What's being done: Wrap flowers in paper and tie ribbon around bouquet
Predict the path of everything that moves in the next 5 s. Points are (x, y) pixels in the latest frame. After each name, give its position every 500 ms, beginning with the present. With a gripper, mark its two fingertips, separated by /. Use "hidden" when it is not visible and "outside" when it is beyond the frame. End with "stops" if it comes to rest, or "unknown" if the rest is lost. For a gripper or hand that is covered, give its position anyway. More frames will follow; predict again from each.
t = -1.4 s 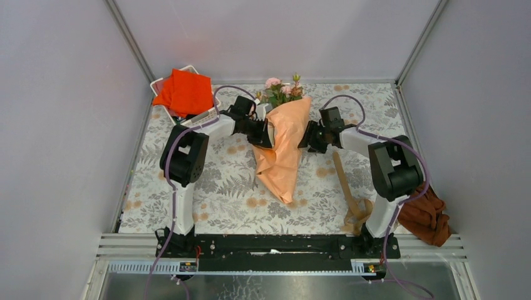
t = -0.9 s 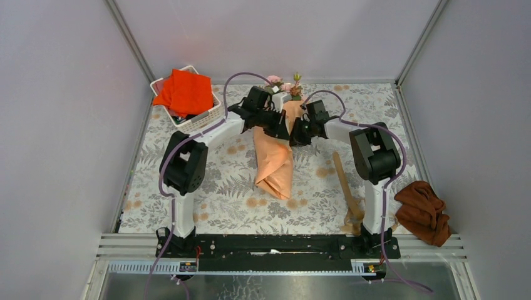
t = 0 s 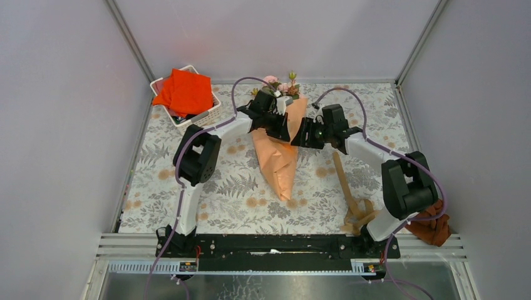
robot's left gripper: (288, 138)/(288, 138) (289, 136)/(289, 136) (282, 131)/(287, 135) (294, 167)/(295, 170) (292, 177)/(293, 184) (292, 177)/(293, 184) (289, 180)/(290, 189) (275, 205)/(273, 213) (273, 190)/(273, 191) (261, 215)/(261, 216) (265, 140)/(265, 140)
robot's right gripper: (291, 144)/(302, 145) (286, 151)/(289, 152) (293, 148)/(293, 148) (293, 147)/(293, 147) (301, 146)/(302, 147) (301, 132)/(305, 132) (289, 147)/(289, 147) stops

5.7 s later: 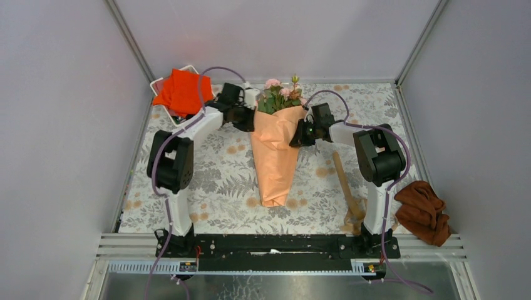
tan ribbon: (353, 201) (353, 201) (353, 201) (353, 201) (353, 201) (353, 201) (353, 203) (351, 201) (348, 195) (344, 190) (344, 189)
robot's left gripper: (252, 128)/(252, 129) (267, 164)/(267, 164) (271, 175)/(271, 176) (274, 216)/(274, 216) (277, 182)/(277, 183) (278, 190)/(278, 192) (278, 190)/(278, 192) (278, 190)/(278, 192) (278, 190)/(278, 192) (278, 190)/(278, 192) (301, 162)/(300, 180)
robot's right gripper: (291, 145)/(292, 145) (291, 145)/(292, 145) (291, 145)/(292, 145) (291, 145)/(292, 146) (291, 146)/(292, 146) (304, 142)/(315, 143) (329, 160)/(345, 162) (320, 144)/(322, 145) (296, 147)/(312, 152) (283, 152)/(287, 154) (281, 130)/(281, 130)

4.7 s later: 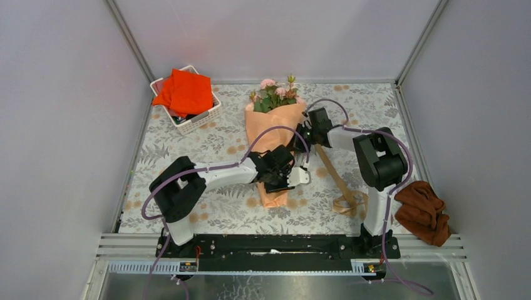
flower bouquet in peach paper: (274, 138) (272, 124) (274, 122) (277, 122) (279, 123) (279, 124) (279, 124) (279, 124) (281, 126) (279, 135) (274, 149)
tan ribbon: (344, 189) (344, 189) (344, 189) (345, 195) (344, 204) (342, 210) (342, 211) (332, 212) (318, 202) (313, 190) (317, 185)
robot's left gripper: (278, 186)/(278, 192) (322, 156)/(318, 175) (332, 153)/(329, 169) (336, 157)/(338, 169) (323, 187)/(319, 200) (327, 186)/(318, 204) (315, 204)/(313, 208) (289, 218)/(289, 218) (250, 200)/(250, 200) (255, 155)/(255, 155) (230, 127)/(230, 127)
robot's right gripper: (284, 151)/(284, 151) (286, 130)/(286, 130) (291, 130)/(291, 130) (298, 132)/(298, 132) (297, 134)/(297, 134) (296, 136)/(296, 136) (295, 135)/(295, 135) (294, 126)/(294, 126) (295, 128)/(295, 128) (293, 132)/(293, 132) (285, 162)/(285, 162)

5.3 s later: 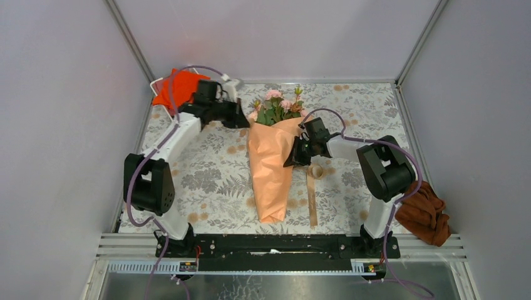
tan ribbon: (311, 183) (311, 183) (310, 184) (299, 182) (285, 179) (271, 176) (273, 163) (270, 158) (266, 159) (263, 154) (265, 153)
robot's left gripper: (250, 125)/(250, 125) (277, 165)/(277, 165) (278, 168)/(278, 168) (278, 167)/(278, 167) (278, 167)/(278, 167) (273, 161)/(273, 161) (259, 152)/(259, 152) (269, 171)/(269, 171) (262, 149)/(262, 149) (265, 131)/(265, 131) (272, 132)/(272, 132)
robot's right gripper: (284, 166)/(284, 166) (286, 162)/(292, 163) (307, 178)/(321, 180) (309, 184)/(309, 184) (281, 145)/(281, 145) (266, 171)/(266, 171) (270, 164)/(270, 164) (258, 144)/(259, 144) (268, 140)/(273, 142) (273, 145)/(279, 145) (279, 146)/(285, 147)

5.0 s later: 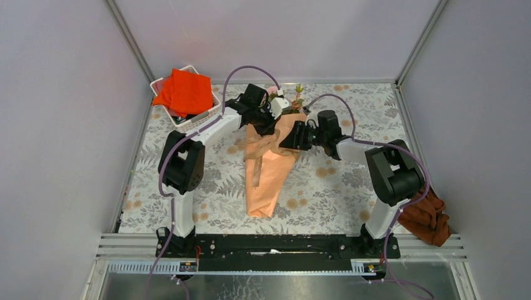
tan ribbon: (265, 152) (267, 151) (265, 153) (263, 157) (262, 159) (261, 160) stops
robot's left gripper: (272, 132)/(272, 132) (273, 132)/(273, 132) (268, 132)/(272, 139) (266, 143)/(266, 144) (263, 150)/(267, 160) (263, 142)/(265, 148) (264, 149)/(266, 153) (265, 154)/(267, 157) (268, 151)/(270, 155) (270, 149)/(272, 153) (268, 158)/(270, 162)
robot's right gripper: (279, 145)/(285, 146) (275, 134)/(281, 137) (279, 140)/(279, 140) (281, 147)/(281, 147) (281, 147)/(281, 147) (282, 149)/(282, 149) (282, 150)/(282, 150) (282, 151)/(282, 151) (283, 153)/(283, 153) (279, 162)/(279, 162) (280, 162)/(280, 162)

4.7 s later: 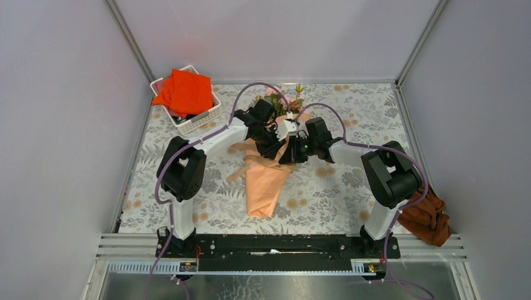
robot's left gripper: (271, 153)/(273, 157) (267, 157)/(269, 162) (267, 159)/(267, 159) (267, 156)/(268, 160) (268, 157)/(270, 162) (265, 154)/(266, 168) (244, 147)/(246, 160) (245, 149)/(247, 154) (250, 155)/(250, 155) (244, 169)/(244, 169) (245, 163)/(245, 172)

